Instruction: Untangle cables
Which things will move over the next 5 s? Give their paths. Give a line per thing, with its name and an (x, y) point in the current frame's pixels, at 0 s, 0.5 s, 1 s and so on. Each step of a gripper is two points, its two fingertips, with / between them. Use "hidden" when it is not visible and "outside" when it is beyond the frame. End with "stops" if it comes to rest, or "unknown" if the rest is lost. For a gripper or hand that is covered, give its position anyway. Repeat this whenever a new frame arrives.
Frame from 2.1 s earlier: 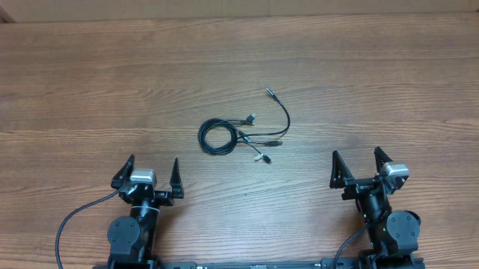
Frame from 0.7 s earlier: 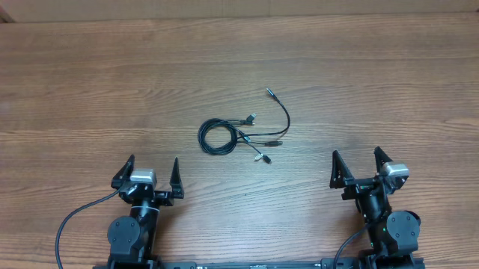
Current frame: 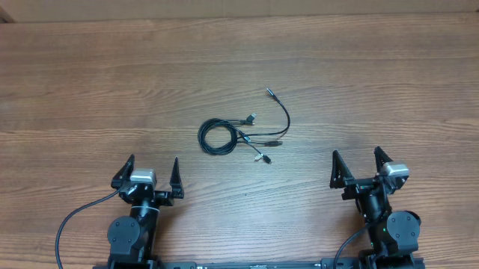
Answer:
black cable with white tag: (226, 137) (226, 137) (226, 137) (226, 137) (226, 137) (226, 137) (226, 137) (226, 138) (232, 141) (238, 141) (244, 139)
black USB cable: (229, 137) (229, 137) (229, 137) (229, 137) (229, 137) (229, 137) (229, 137) (229, 137) (235, 139) (242, 138) (248, 136)
black cable with silver plug: (238, 130) (238, 130) (238, 130) (238, 130) (238, 130) (238, 130) (238, 130) (238, 130) (244, 133) (250, 132) (257, 132)
robot's left gripper: (135, 157)/(175, 159) (136, 157)/(175, 159) (138, 159)/(177, 161) (139, 148)/(179, 150) (143, 116)/(182, 120) (148, 131)/(185, 125) (174, 113)/(206, 111) (196, 132)/(213, 133) (205, 138)/(205, 138) (237, 115)/(237, 115) (209, 129)/(229, 129)
robot's right gripper: (337, 152)/(374, 149) (337, 152)/(374, 148) (336, 155)/(372, 152) (338, 143)/(376, 144) (335, 135)/(373, 138) (331, 128)/(369, 130) (330, 128)/(368, 130) (330, 129)/(368, 131) (330, 130)/(368, 132) (329, 133)/(367, 135) (326, 135)/(363, 137)

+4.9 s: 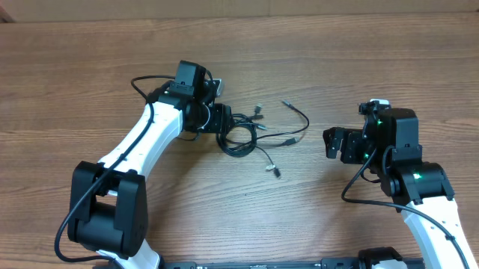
black cable with white tag: (243, 139) (245, 139) (245, 139) (245, 139) (258, 134) (274, 134) (281, 140) (287, 143) (288, 146) (289, 148) (291, 145)
black USB cable: (247, 136) (250, 137) (250, 137) (250, 137) (262, 135) (278, 140) (285, 145) (290, 149) stops
black cable with silver plug: (256, 131) (259, 134) (259, 134) (259, 134) (270, 134) (282, 143) (287, 149) (292, 152) stops
robot's left gripper: (214, 125)/(233, 125) (206, 141)/(223, 141) (224, 124)/(239, 126) (222, 130)/(235, 133) (237, 129)/(237, 129) (263, 123)/(263, 123) (272, 126)/(272, 126) (280, 129)/(280, 129) (283, 130)/(283, 130) (273, 127)/(282, 131) (268, 131)/(280, 134)
robot's right gripper: (326, 135)/(363, 137) (326, 135)/(363, 137) (323, 136)/(360, 137) (323, 135)/(360, 136) (322, 134)/(359, 135) (312, 138)/(345, 138) (300, 145)/(326, 146) (299, 146)/(309, 146) (303, 144)/(303, 144) stops

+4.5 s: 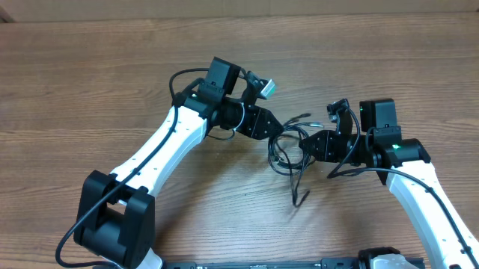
black cable with white tag: (289, 148) (291, 145) (294, 142) (297, 138) (298, 135) (299, 132) (298, 134) (305, 140) (306, 145) (308, 145) (298, 137)
black USB cable: (290, 154) (292, 151) (294, 148) (297, 145) (298, 142) (298, 138) (296, 140) (283, 136) (251, 120) (251, 139) (247, 134)
black cable with silver plug: (292, 158) (293, 155) (294, 152) (297, 148) (297, 145) (297, 141) (296, 141) (281, 137) (249, 118) (247, 137) (243, 132)
robot's left gripper: (273, 127)/(282, 131) (268, 131)/(280, 134) (269, 133)/(281, 137) (282, 153)/(296, 160) (279, 156)/(293, 163) (280, 156)/(293, 162) (284, 154)/(284, 154) (231, 119)/(231, 119) (144, 91)/(148, 90) (167, 97)/(184, 92) (237, 125)/(250, 126)
robot's right gripper: (302, 145)/(302, 145) (304, 142)/(304, 142) (305, 139)/(305, 139) (306, 130)/(306, 130) (308, 127)/(308, 127) (308, 127)/(308, 127) (308, 127)/(308, 127) (325, 143)/(325, 143) (329, 143)/(329, 143) (327, 139)/(327, 139) (312, 127)/(312, 127)

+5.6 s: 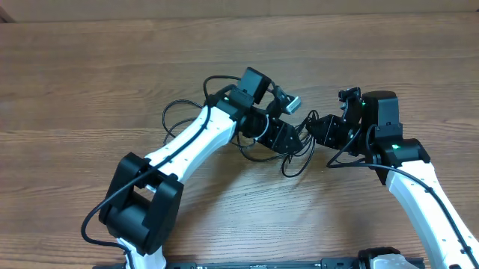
black cable with white tag: (298, 137) (299, 136) (299, 136) (299, 137) (296, 136) (288, 134) (275, 135) (261, 136) (260, 134) (264, 130) (268, 127)
black cable with silver plug: (243, 132) (243, 132) (243, 132) (243, 132) (244, 133) (245, 134) (246, 133) (247, 133) (245, 130) (243, 126) (240, 121)
robot's left gripper: (289, 141)/(301, 147) (290, 140)/(302, 146) (285, 136)/(297, 141) (286, 128)/(301, 133) (291, 135)/(305, 140) (274, 125)/(274, 125) (202, 74)/(202, 74) (154, 69)/(155, 69) (199, 99)/(213, 96) (246, 134)/(263, 134) (255, 142)/(273, 142)
robot's right gripper: (309, 127)/(309, 127) (309, 127)/(309, 127) (309, 127)/(309, 127) (309, 127)/(309, 127) (309, 127)/(309, 127) (318, 137)/(318, 137) (334, 142)/(334, 142) (336, 142)/(336, 142) (309, 127)/(309, 127) (296, 99)/(296, 99) (295, 100)/(295, 100)

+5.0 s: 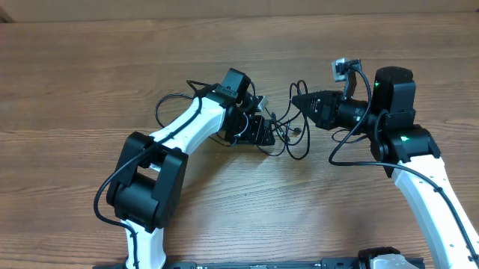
black cable with white tag: (268, 127) (268, 122) (265, 122) (251, 122) (217, 119) (210, 122) (207, 123) (203, 122) (208, 115) (217, 103) (226, 92)
black USB cable: (245, 126) (245, 123) (246, 123) (246, 126) (247, 127) (247, 127) (248, 127) (248, 127) (253, 123) (260, 117) (268, 110)
black cable with silver plug: (240, 121) (240, 119) (241, 120) (242, 123) (243, 125) (243, 126) (245, 126) (246, 126) (252, 121) (261, 112) (269, 104)
robot's left gripper: (255, 142)/(273, 142) (247, 122)/(266, 125) (258, 128)/(266, 130) (242, 130)/(242, 130) (144, 102)/(144, 102) (158, 107)/(172, 101) (223, 115)/(242, 116) (234, 126)/(245, 127) (243, 104)/(243, 104) (177, 46)/(179, 46) (179, 65)/(194, 64)
robot's right gripper: (295, 100)/(295, 100) (295, 100)/(295, 100) (296, 101)/(296, 101) (302, 111)/(302, 111) (312, 113)/(312, 113) (312, 114)/(312, 114) (313, 117)/(313, 117) stops

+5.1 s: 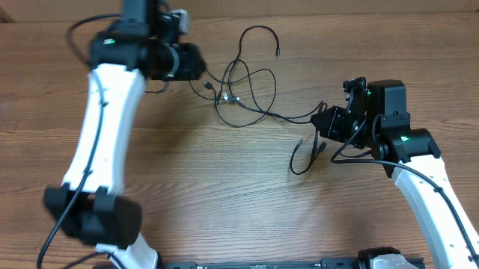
black cable with white tag: (228, 90) (228, 90) (228, 90) (228, 81) (215, 45) (135, 37) (53, 75) (14, 118) (39, 108) (64, 99) (79, 93)
black USB cable: (269, 109) (270, 109) (271, 111) (273, 114) (272, 116) (267, 119) (262, 129) stops
black cable with silver plug: (271, 102) (271, 103) (272, 104) (275, 107) (277, 109) (268, 114) (249, 126) stops
robot's left gripper: (193, 69)/(208, 68) (264, 86)/(279, 89) (267, 99)/(282, 103) (277, 78)/(277, 78) outside outside outside outside outside (54, 26)/(54, 26) outside
robot's right gripper: (314, 120)/(314, 120) (314, 121)/(314, 121) (320, 128)/(320, 128) (325, 132)/(325, 132) stops

